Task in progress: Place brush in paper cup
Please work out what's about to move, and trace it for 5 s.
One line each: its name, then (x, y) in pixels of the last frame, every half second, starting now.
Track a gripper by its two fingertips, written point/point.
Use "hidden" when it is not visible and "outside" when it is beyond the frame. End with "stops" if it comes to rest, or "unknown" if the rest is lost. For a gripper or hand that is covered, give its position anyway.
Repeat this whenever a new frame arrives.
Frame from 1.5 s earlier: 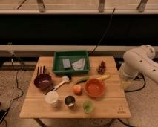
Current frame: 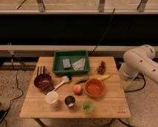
robot's right gripper: (121, 91)/(117, 76) (121, 91)/(117, 76) (121, 90)/(117, 76) (110, 89)/(106, 75) (94, 88)/(90, 75) (82, 86)/(77, 75) (75, 86)/(70, 76) (68, 85)/(61, 75) (66, 87)/(59, 78) (65, 88)/(58, 79) (64, 87)/(57, 78)

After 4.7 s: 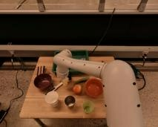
white dish brush: (60, 85) (60, 85) (61, 85) (63, 86) (61, 83) (59, 81) (56, 85) (53, 90) (50, 94) (51, 96) (54, 96)
robot's right gripper: (64, 88)/(57, 79) (65, 86)/(58, 78) (65, 83)/(63, 81) (67, 83)/(66, 82) (67, 79)/(67, 78) (66, 76)/(65, 75) (62, 80)/(62, 79) (57, 88)/(56, 88) (55, 90)/(54, 89) (60, 92)/(54, 87) (65, 96)/(54, 84)

